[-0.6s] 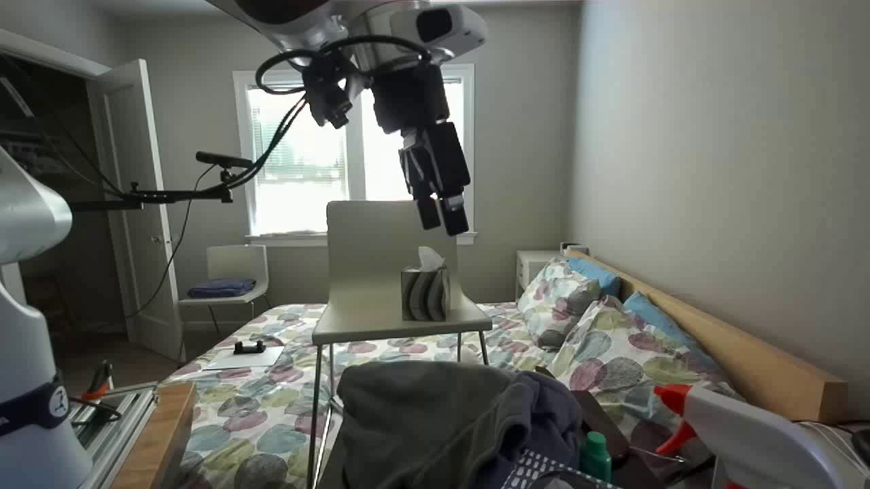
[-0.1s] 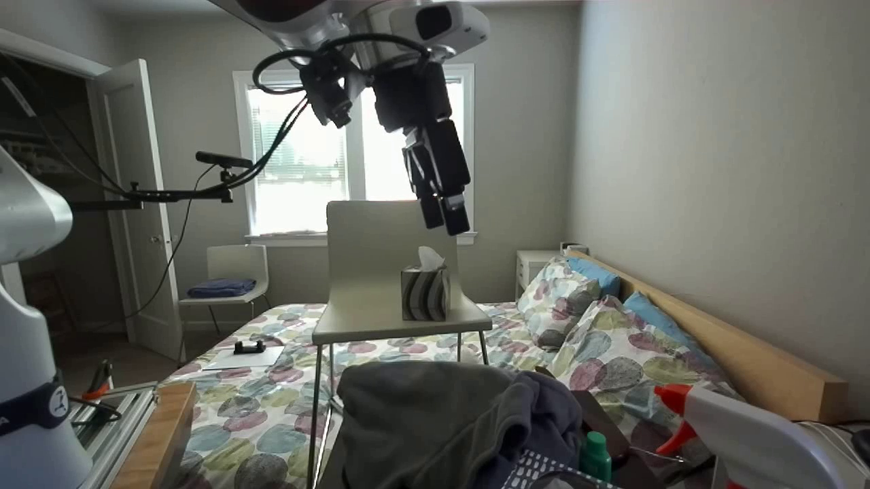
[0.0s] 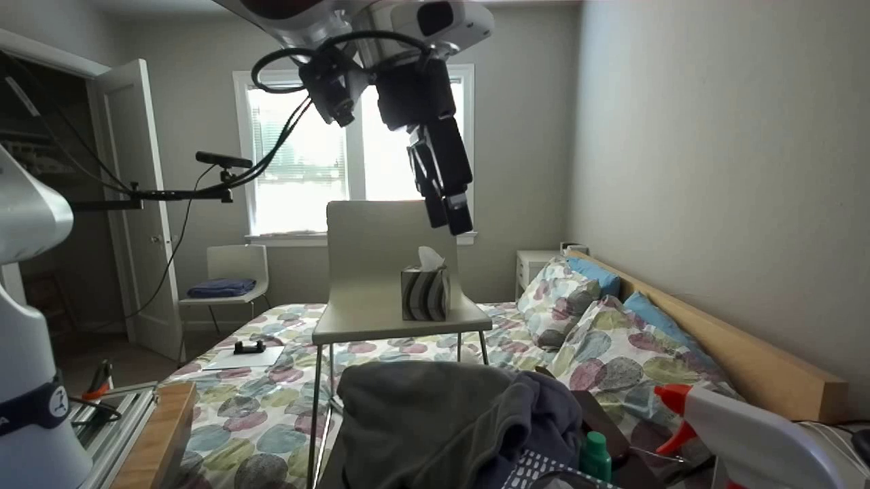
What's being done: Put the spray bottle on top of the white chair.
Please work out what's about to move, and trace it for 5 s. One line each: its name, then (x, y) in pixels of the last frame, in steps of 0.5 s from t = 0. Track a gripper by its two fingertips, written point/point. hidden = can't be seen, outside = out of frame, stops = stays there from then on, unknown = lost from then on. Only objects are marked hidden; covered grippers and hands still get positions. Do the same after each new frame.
blue spray bottle with white and red trigger: (752, 446) (752, 446) (752, 446) (752, 446) (752, 446) (752, 446) (754, 446) (757, 446) (756, 440) (741, 413) (700, 378)
gripper: (463, 232)/(443, 227) (555, 229)/(544, 220) (659, 295)/(653, 259) (687, 313)/(679, 273) (719, 394)/(708, 335) (754, 431)/(748, 374) (775, 443)/(773, 399) (759, 448)/(760, 420) (764, 446)/(765, 427) (753, 357)/(753, 343) (685, 222)/(685, 216)

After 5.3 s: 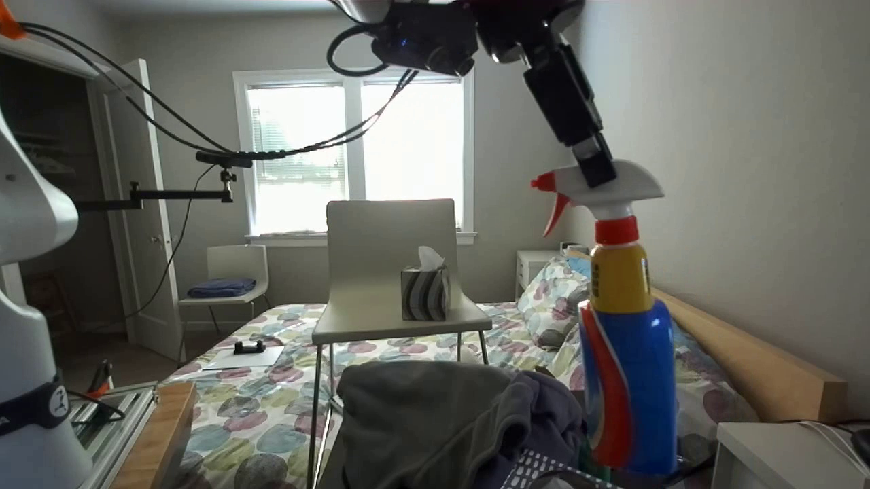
blue spray bottle with white and red trigger: (624, 340) (521, 282) (453, 285) (392, 294) (359, 305) (359, 304) (358, 292) (355, 279) (356, 271) (365, 270) (360, 279)
gripper: (606, 182)/(607, 178) (502, 158)/(502, 157) (435, 179)/(432, 179) (379, 205)/(374, 205) (359, 223)/(354, 224) (359, 224)/(354, 224) (355, 226)/(348, 227) (351, 209)/(344, 210) (352, 213)/(345, 214) (367, 214)/(360, 215) (366, 223)/(359, 223)

